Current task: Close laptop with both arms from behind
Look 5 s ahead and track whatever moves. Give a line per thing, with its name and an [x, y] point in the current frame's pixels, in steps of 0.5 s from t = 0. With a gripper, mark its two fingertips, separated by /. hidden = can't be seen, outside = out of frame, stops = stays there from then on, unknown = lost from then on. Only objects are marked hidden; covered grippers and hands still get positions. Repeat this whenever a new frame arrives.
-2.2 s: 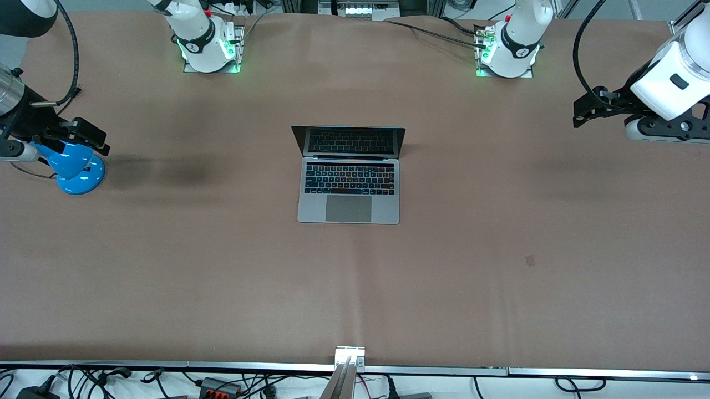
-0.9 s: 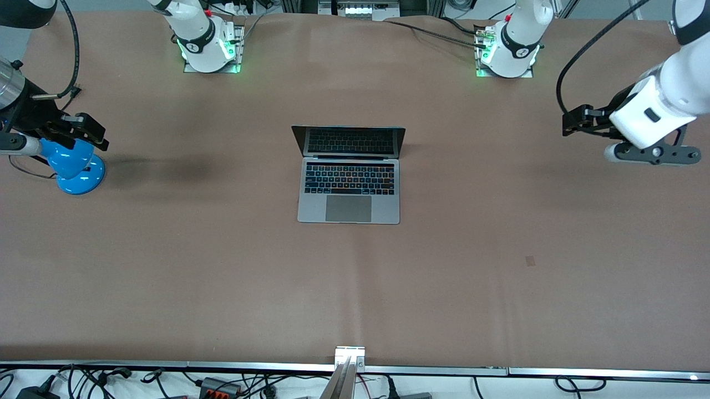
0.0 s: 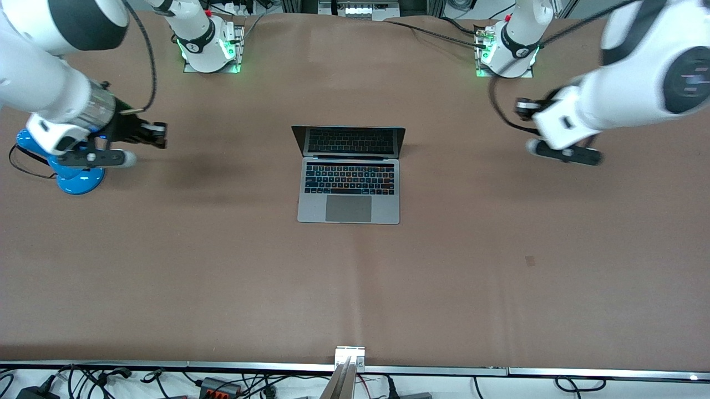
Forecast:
silver laptop: [349, 175] [349, 175] [349, 175] [349, 175] [349, 175] [349, 178] [349, 185] stops
robot's left gripper: [522, 115]/[522, 115] [442, 88]/[443, 88] [400, 87]/[400, 87] [393, 100]/[393, 100] [387, 121]/[387, 121] [388, 137]/[388, 138] [387, 144]/[388, 144] [389, 158]/[389, 158] [391, 163]/[391, 163] [388, 176]/[389, 176] [386, 189]/[387, 189]
robot's right gripper: [166, 145]/[166, 145] [202, 130]/[202, 130] [254, 111]/[254, 111] [282, 108]/[282, 108] [299, 115]/[299, 115] [302, 127]/[303, 128] [305, 144]/[305, 144] [303, 160]/[303, 160] [306, 174]/[306, 174] [306, 185]/[306, 186] [310, 193]/[310, 193]

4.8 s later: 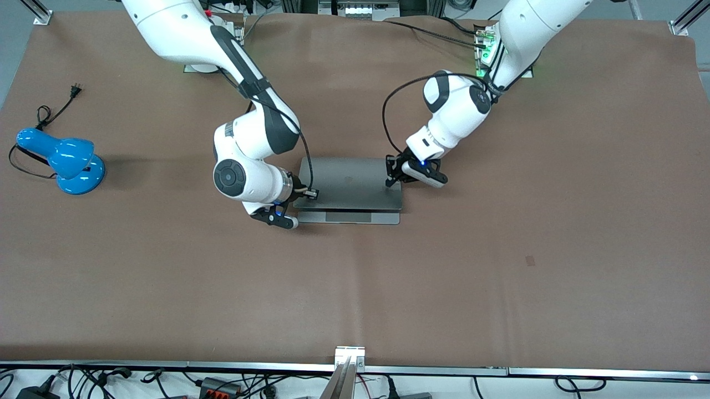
robot's left gripper: [385, 184]/[386, 184] [386, 195]/[386, 195] [390, 198]/[391, 198] [391, 199]/[391, 199] [393, 204]/[393, 204] [403, 196]/[403, 196] [440, 193]/[441, 193] [505, 173]/[506, 174] [553, 150]/[576, 156] [578, 144]/[625, 148] [576, 137]/[623, 139]
robot's right gripper: [309, 192]/[310, 192] [308, 195]/[308, 195] [307, 201]/[307, 201] [307, 204]/[308, 204] [292, 217]/[292, 217] [258, 204]/[258, 204] [194, 189]/[195, 189] [128, 170]/[133, 170] [78, 162]/[111, 160] [60, 144]/[103, 142] [50, 144]/[91, 145]

